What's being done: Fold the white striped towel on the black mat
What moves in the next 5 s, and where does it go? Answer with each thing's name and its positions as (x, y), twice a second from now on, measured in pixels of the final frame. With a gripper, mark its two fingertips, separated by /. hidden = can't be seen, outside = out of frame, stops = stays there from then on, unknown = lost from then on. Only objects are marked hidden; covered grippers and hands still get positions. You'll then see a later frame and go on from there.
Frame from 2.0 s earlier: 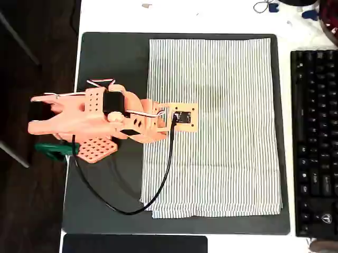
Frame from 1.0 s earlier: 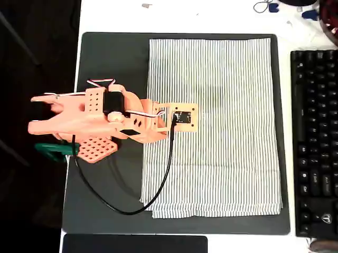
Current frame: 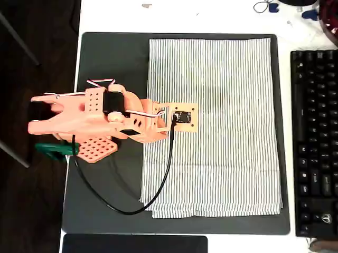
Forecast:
orange robot gripper: (163, 125)/(165, 134) (163, 125)/(165, 134) (163, 125)/(165, 134) (163, 125)/(165, 134) (163, 124)/(164, 133) (164, 110)/(166, 118) (176, 87)/(177, 95) (187, 64)/(188, 72) (197, 50)/(198, 58) (204, 43)/(206, 53) (208, 43)/(209, 53)

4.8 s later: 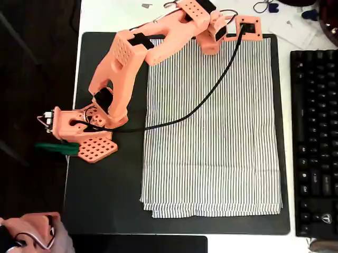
white striped towel: (211, 128) (211, 128) (211, 129) (211, 130) (211, 130) (211, 132) (211, 134) (212, 133) (212, 140) (211, 160) (210, 168)
orange robot gripper: (208, 42)/(209, 53) (208, 44)/(210, 53) (207, 47)/(208, 58) (205, 50)/(206, 62) (205, 51)/(205, 68) (208, 55)/(208, 63) (208, 57)/(208, 62) (209, 68)/(209, 72) (210, 97)/(210, 101) (213, 150)/(211, 154) (213, 179)/(208, 187)

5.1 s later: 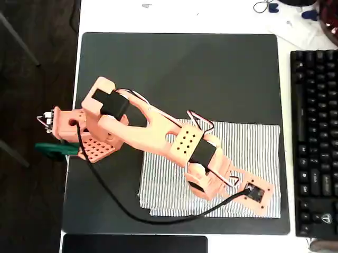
white striped towel: (210, 168) (210, 168) (210, 168) (210, 168) (210, 168) (210, 168) (210, 168) (200, 167) (197, 166) (200, 166) (208, 167)
orange robot gripper: (213, 181)/(208, 191) (198, 178)/(189, 189) (167, 171)/(155, 176) (155, 167)/(140, 169) (164, 163)/(146, 167) (161, 163)/(141, 167) (162, 162)/(150, 165) (153, 162)/(146, 164) (160, 160)/(156, 161) (184, 158)/(179, 159) (208, 156)/(204, 157)

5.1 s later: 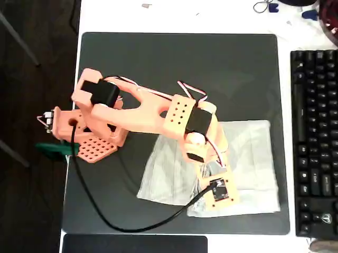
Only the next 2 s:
white striped towel: (211, 168) (220, 169) (195, 170) (206, 172) (217, 173)
orange robot gripper: (213, 156)/(209, 157) (204, 160)/(200, 161) (164, 164)/(160, 166) (197, 162)/(193, 163) (230, 159)/(226, 161)

